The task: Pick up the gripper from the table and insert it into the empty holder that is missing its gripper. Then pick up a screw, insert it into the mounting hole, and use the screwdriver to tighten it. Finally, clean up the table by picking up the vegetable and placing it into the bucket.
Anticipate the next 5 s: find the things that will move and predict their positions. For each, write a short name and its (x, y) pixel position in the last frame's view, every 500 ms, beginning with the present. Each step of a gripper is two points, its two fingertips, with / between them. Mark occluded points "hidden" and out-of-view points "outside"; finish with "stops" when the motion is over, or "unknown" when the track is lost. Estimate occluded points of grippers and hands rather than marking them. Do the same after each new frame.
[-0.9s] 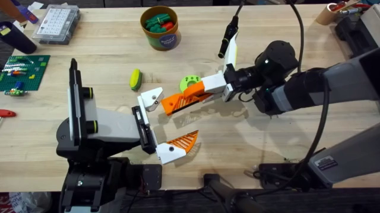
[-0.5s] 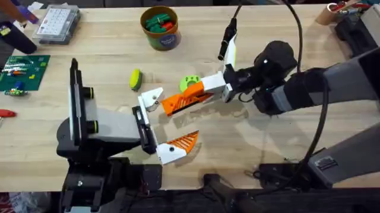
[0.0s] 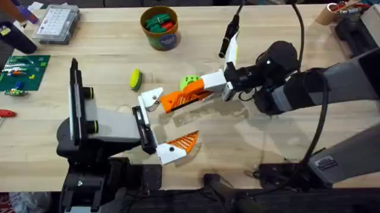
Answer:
orange gripper finger: (178, 101) (174, 101) (173, 101) (170, 99) (167, 98) stops
robot's right gripper: (186, 94)/(186, 94) (182, 94)/(182, 94) (181, 94)/(181, 94) (177, 93)/(177, 93) (172, 90)/(172, 90) (169, 90)/(169, 90) (168, 90)/(168, 90) (168, 90)/(168, 90) (165, 82)/(169, 98) (176, 68)/(177, 85) (207, 38)/(199, 50)

